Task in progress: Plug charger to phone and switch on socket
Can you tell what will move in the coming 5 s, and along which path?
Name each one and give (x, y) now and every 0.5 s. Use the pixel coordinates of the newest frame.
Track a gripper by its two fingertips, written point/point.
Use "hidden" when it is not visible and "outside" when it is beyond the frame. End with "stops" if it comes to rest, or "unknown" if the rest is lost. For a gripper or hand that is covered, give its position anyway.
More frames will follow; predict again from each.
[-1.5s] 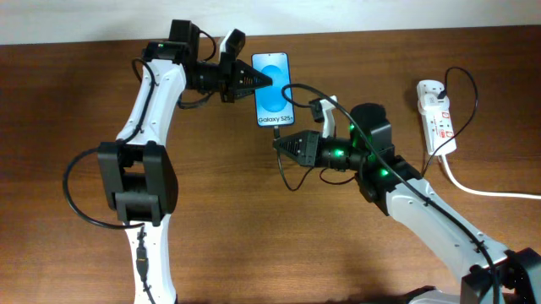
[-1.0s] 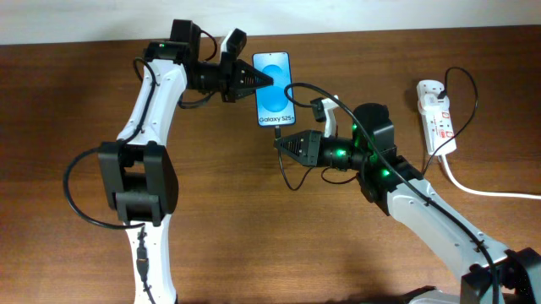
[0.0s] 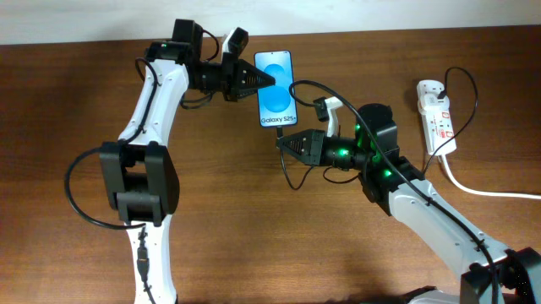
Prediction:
blue-screen Galaxy smartphone: (276, 89) (270, 102) (263, 115) (258, 125) (255, 126) (251, 128) (249, 129) stops
robot's left gripper: (275, 82)/(275, 82) (274, 86)/(274, 86) (260, 99)/(260, 99) (258, 122)/(258, 122) (258, 125)/(259, 123) (251, 129)/(264, 119) (235, 129)/(253, 120) (226, 132)/(247, 123) (202, 78)/(229, 70) (170, 53)/(212, 41) (164, 53)/(207, 42)
robot's right gripper: (280, 141)/(280, 141) (286, 139)/(292, 141) (285, 140)/(294, 143) (285, 142)/(295, 145) (285, 142)/(295, 145) (285, 142)/(295, 145) (285, 142)/(295, 145) (284, 142)/(296, 145) (289, 149)/(310, 152) (345, 132)/(384, 136) (489, 105)/(525, 133)

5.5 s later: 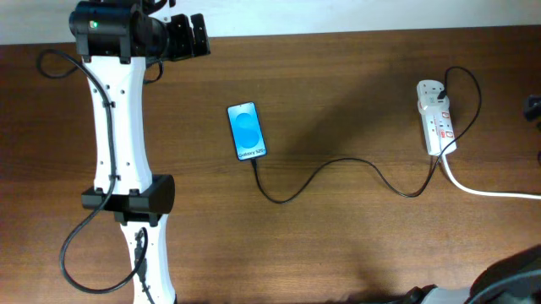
robot's right gripper: (527, 101)/outside (498, 103)/(518, 130) (464, 97)/(491, 118) (452, 117)/(479, 137) (445, 116)/(473, 135) stops

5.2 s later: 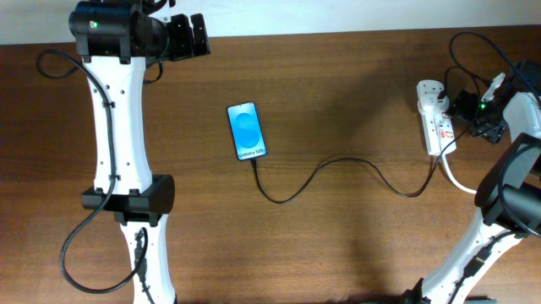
robot's right gripper: (444, 113)/(474, 132) (443, 115)/(473, 134) (448, 116)/(477, 136) (496, 100)/(525, 127) (491, 34)/outside (430, 88)/(484, 96) (398, 100)/(446, 88) (379, 109)/(435, 80) (367, 174)/(416, 153) (356, 193)/(399, 174) (356, 194)/(399, 177)

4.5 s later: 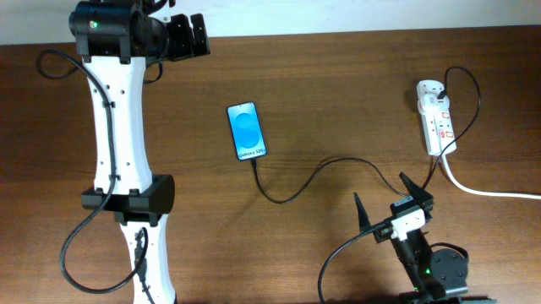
robot's left gripper: (163, 53)/(206, 42) (163, 54)/(206, 42) (163, 53)/(206, 42) (166, 65)/(209, 54) (163, 90)/(205, 85) (160, 152)/(203, 158) (156, 182)/(201, 190) (151, 189)/(196, 196) stops

